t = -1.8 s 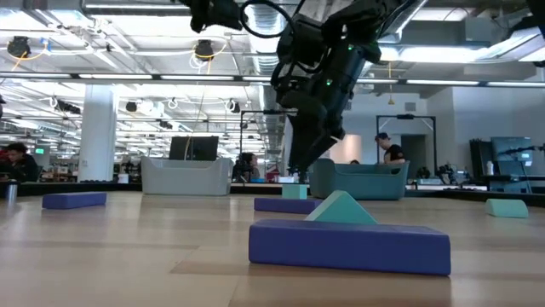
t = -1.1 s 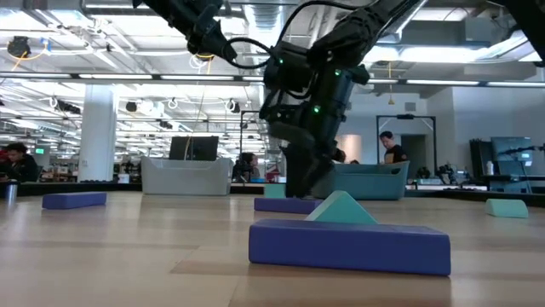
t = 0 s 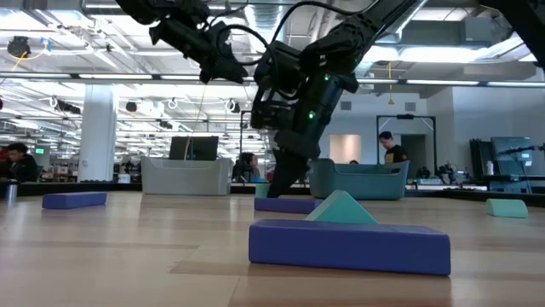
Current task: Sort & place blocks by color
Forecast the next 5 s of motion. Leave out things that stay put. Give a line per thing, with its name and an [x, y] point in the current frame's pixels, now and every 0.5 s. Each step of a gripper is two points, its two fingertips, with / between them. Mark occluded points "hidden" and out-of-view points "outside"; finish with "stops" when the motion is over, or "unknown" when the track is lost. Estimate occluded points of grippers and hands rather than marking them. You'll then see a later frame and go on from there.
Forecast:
teal triangular block: [266, 192] [266, 193] [278, 193] [333, 141] [364, 154] hidden hidden hidden hidden hidden hidden
robot's left gripper: [243, 82]/[247, 77] [259, 64]/[263, 59] [258, 43]/[262, 38] [255, 55]/[259, 47] [260, 24]/[265, 15] outside outside outside [172, 9]/[171, 1] [193, 19]/[195, 8] [132, 53]/[138, 31]
robot's right gripper: [267, 202]/[269, 197] [250, 200]/[257, 198] [275, 205]/[278, 206] [318, 138]/[322, 137] [354, 162]/[363, 163] [360, 141]/[373, 143] [364, 73]/[379, 90] [440, 124]/[464, 138] [530, 184]/outside [452, 143]/[474, 146] [520, 194]/[536, 193]

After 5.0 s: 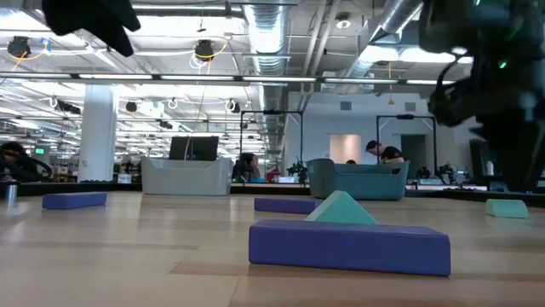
teal triangular block: [507, 208] [510, 209] [513, 209] hidden hidden [297, 12] [294, 12] [289, 13] hidden hidden hidden
robot's left gripper: [132, 53]/[138, 31] [128, 54]/[139, 29] [128, 50]/[133, 27] [259, 2]/outside outside outside [286, 11]/[293, 4] [285, 12]/[293, 6] [286, 17]/[294, 12] [286, 28]/[291, 27] [285, 29]/[290, 27]
robot's right gripper: [520, 194]/[536, 193] [496, 212]/[541, 211] [465, 194]/[485, 195] [348, 38]/[357, 51] outside outside/[300, 8] [290, 6]/[289, 20] [290, 8]/[290, 21] [287, 7]/[286, 20] [285, 23]/[285, 38] [285, 23]/[286, 37]

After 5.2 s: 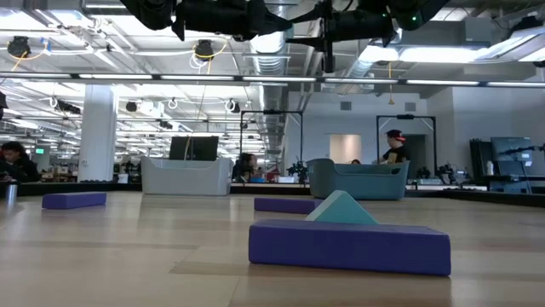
robot's left gripper: [284, 28]/[291, 26] [290, 24]/[295, 22] [293, 26]/[298, 25] [293, 68]/[298, 67] [334, 140]/[341, 137] [322, 139]/[333, 134] [307, 95]/[317, 88] [285, 62]/[293, 46] [269, 43]/[275, 23] [220, 7]/outside [213, 11]/outside
robot's right gripper: [286, 22]/[286, 37] [287, 19]/[287, 34] [287, 19]/[287, 34] [321, 63]/[329, 82] [337, 76]/[346, 91] [354, 94]/[366, 105] [379, 99]/[390, 116] [379, 90]/[376, 117] [363, 102]/[344, 121] [375, 157]/[352, 167] [377, 233]/[368, 233]

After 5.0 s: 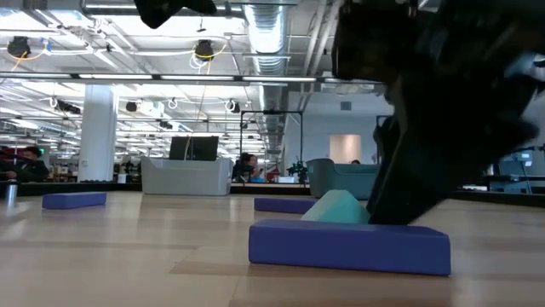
teal triangular block: [337, 211] [323, 212] [309, 212] [295, 212] [286, 155] [278, 97] [279, 49] [267, 39] [267, 42] [267, 45] [297, 81]
robot's left gripper: [213, 11]/outside [211, 21]/outside [212, 17]/outside [213, 17]/outside [210, 16]/outside [230, 48]/[236, 24] [255, 64]/[270, 28] [275, 57]/[289, 13] [287, 37]/[292, 17] [284, 44]/[287, 34] [311, 84]/[315, 76]
robot's right gripper: [377, 233]/[368, 233] [366, 241]/[360, 236] [334, 221]/[326, 215] [303, 209]/[297, 210] [284, 206]/[286, 209] [286, 90]/[288, 93] [288, 56]/[291, 51] [270, 44]/[273, 37] [276, 29]/[279, 25] [283, 32]/[288, 25] [336, 55]/[347, 55]

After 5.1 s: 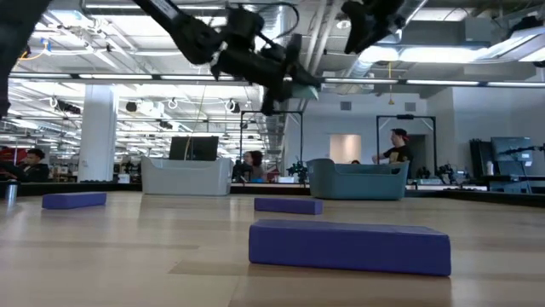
teal triangular block: [304, 90] [336, 112] hidden hidden hidden hidden hidden hidden hidden hidden hidden
purple rectangular block: [288, 206] [288, 206] [288, 206] [287, 205] [285, 202] [283, 200] [271, 180] [224, 90] [204, 47] [206, 48] hidden
robot's left gripper: [316, 93]/[321, 85] [349, 122]/[354, 114] [337, 135]/[346, 124] [308, 72]/[313, 64] [250, 40]/[252, 28] [174, 49]/[171, 39] [143, 38]/[138, 23] [142, 77]/[143, 56] [160, 67]/[164, 41] [188, 62]/[192, 35] [204, 62]/[206, 47]
robot's right gripper: [344, 54]/[354, 54] [359, 61]/[369, 60] [372, 76]/[385, 78] [369, 100]/[380, 111] [334, 136]/[336, 144] [284, 209]/[295, 208] [268, 196]/[275, 198] [207, 85]/[214, 89] [194, 34]/[200, 36] [201, 48]/[206, 50] [204, 54]/[208, 54]

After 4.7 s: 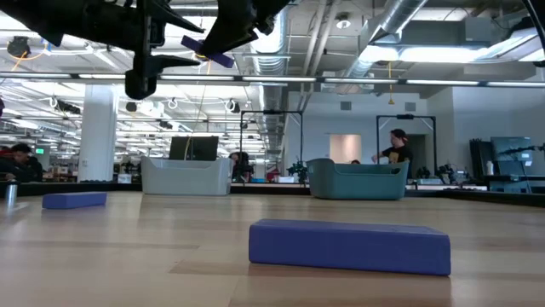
robot's left gripper: [200, 63]/[204, 35] [203, 55]/[203, 51] outside outside outside [57, 93]/[43, 65] [129, 82]/[119, 54] [129, 122]/[123, 99] [138, 112]/[133, 86] [188, 67]/[185, 38] [206, 13]/outside
robot's right gripper: [204, 53]/[208, 54] [203, 54]/[208, 53] [222, 45]/[235, 53] [233, 61]/[246, 70] [329, 138]/[344, 141] outside outside outside outside [247, 72]/[256, 86] outside

